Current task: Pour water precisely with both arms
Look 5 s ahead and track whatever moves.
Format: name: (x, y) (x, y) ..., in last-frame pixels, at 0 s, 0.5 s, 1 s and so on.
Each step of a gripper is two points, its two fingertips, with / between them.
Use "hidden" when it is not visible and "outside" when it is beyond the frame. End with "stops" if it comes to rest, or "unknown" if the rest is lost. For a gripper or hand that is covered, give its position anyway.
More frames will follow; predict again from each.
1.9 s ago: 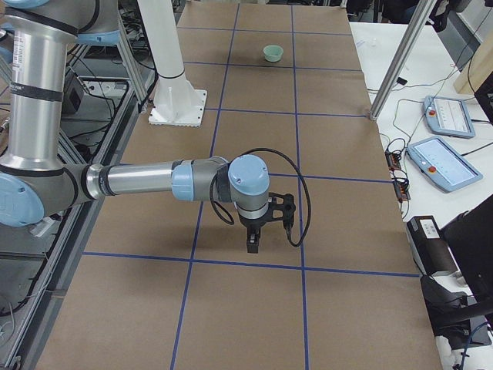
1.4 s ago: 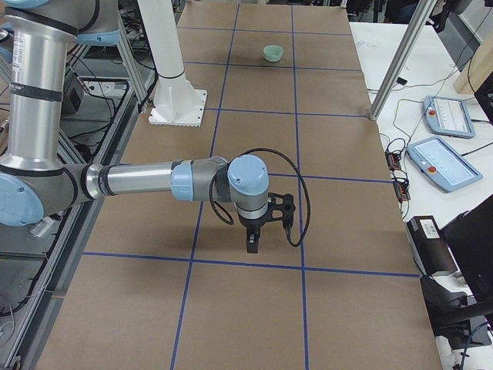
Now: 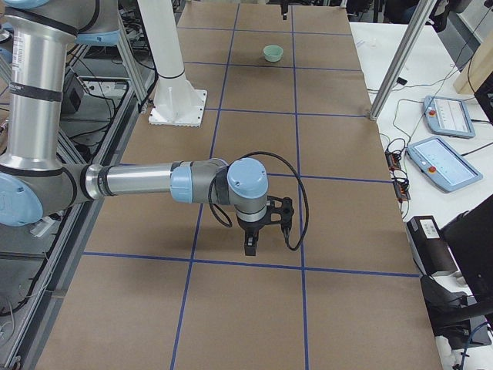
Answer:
light green bowl: (273, 53) (273, 53) (273, 53) (273, 53) (273, 53) (271, 50) (280, 46) (287, 50) (282, 87) (281, 104) (281, 106)
robot's left gripper: (282, 16)/(283, 21) (272, 34)/(273, 40) (270, 40)/(272, 46) (270, 45)/(270, 52) (269, 50)/(269, 54) (268, 50)/(268, 50) (280, 36)/(280, 36) (277, 57)/(278, 57) (272, 93)/(272, 94) (275, 103)/(276, 103) (275, 100)/(279, 104)

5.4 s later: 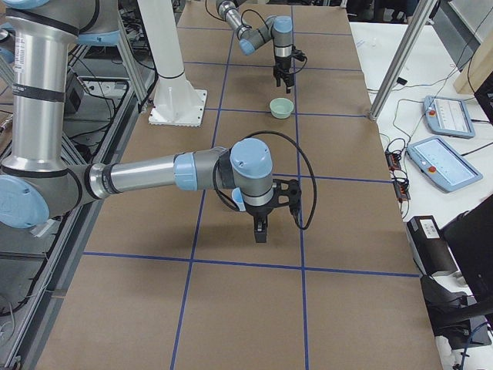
robot's left gripper: (279, 87)/(288, 93) (281, 77)/(290, 83) (279, 76)/(289, 81) stops
robot's right gripper: (265, 208)/(265, 235) (258, 193)/(254, 220) (246, 184)/(241, 208) (249, 168)/(241, 187) (243, 164)/(235, 181) (232, 172)/(224, 188) (231, 184)/(223, 200) (235, 191)/(228, 207) (237, 193)/(231, 209) stops

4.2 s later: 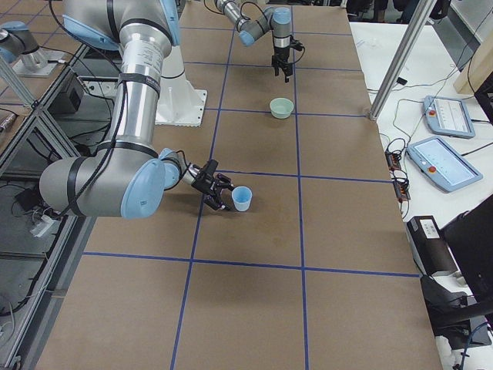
light blue cup: (242, 199) (242, 199) (242, 199) (242, 199) (242, 199) (242, 200) (243, 200) (247, 195) (256, 182) (264, 170) (275, 146)
robot's left gripper: (277, 78)/(286, 84) (277, 78)/(286, 84) (277, 78)/(286, 84) (277, 78)/(286, 84) (277, 78)/(286, 84) (276, 78)/(285, 84) (276, 78)/(285, 84) (276, 78)/(285, 84) (276, 78)/(285, 84) (278, 75)/(286, 81) (283, 60)/(288, 67)
robot's right gripper: (238, 193)/(231, 209) (238, 194)/(232, 210) (239, 192)/(234, 208) (242, 192)/(236, 208) (245, 194)/(238, 210) (247, 195)/(240, 211) (248, 197)/(241, 213) (250, 198)/(243, 213) (255, 193)/(251, 205) (266, 175)/(266, 187) (278, 140)/(284, 151)

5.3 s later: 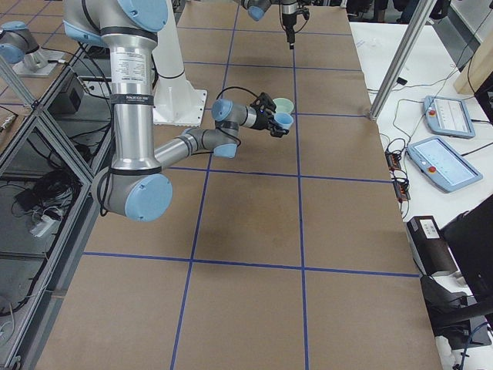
light blue cup: (282, 123) (282, 109) (283, 95) (281, 91) (277, 96) (272, 100) (266, 104) (267, 104) stops
robot's left gripper: (288, 45)/(290, 52) (294, 28)/(294, 35) stops
robot's right gripper: (281, 124)/(288, 134) (280, 100)/(288, 108) (280, 91)/(289, 98) (279, 88)/(288, 95) (275, 94)/(284, 101) (268, 101)/(277, 107) stops

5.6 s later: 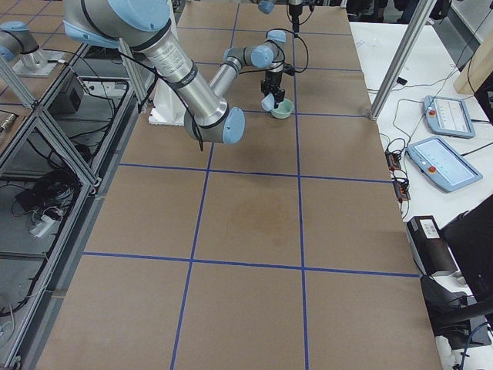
light blue cup: (270, 101) (270, 101) (272, 98) (278, 94) (287, 90) (292, 94) (296, 105) (284, 132) (266, 166) (252, 170) (247, 171)
robot's right gripper: (266, 103)/(275, 109) (265, 104)/(274, 109) (267, 101)/(276, 106) (274, 99)/(283, 105) (285, 90)/(294, 95) (291, 92)/(297, 99) (299, 112)/(299, 121) (295, 150)/(289, 161) (274, 169)/(267, 180) (260, 170)/(253, 182) (253, 170)/(248, 182)

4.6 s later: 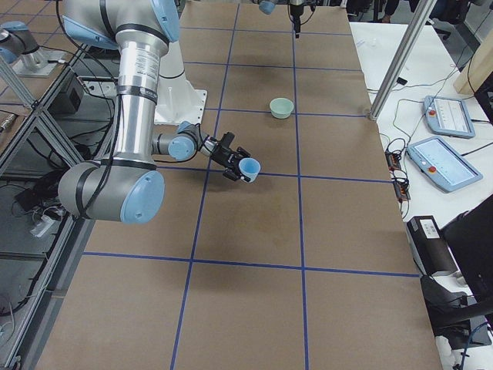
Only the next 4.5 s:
light blue cup: (249, 170) (247, 172) (245, 174) (243, 176) stops
robot's right gripper: (257, 169)/(251, 181) (252, 171)/(248, 183) (251, 174)/(247, 186) (251, 174)/(247, 185) (251, 171)/(246, 184) (250, 168)/(245, 184) (246, 166)/(242, 182) (244, 167)/(240, 183) (242, 168)/(238, 183) (237, 167)/(234, 182)

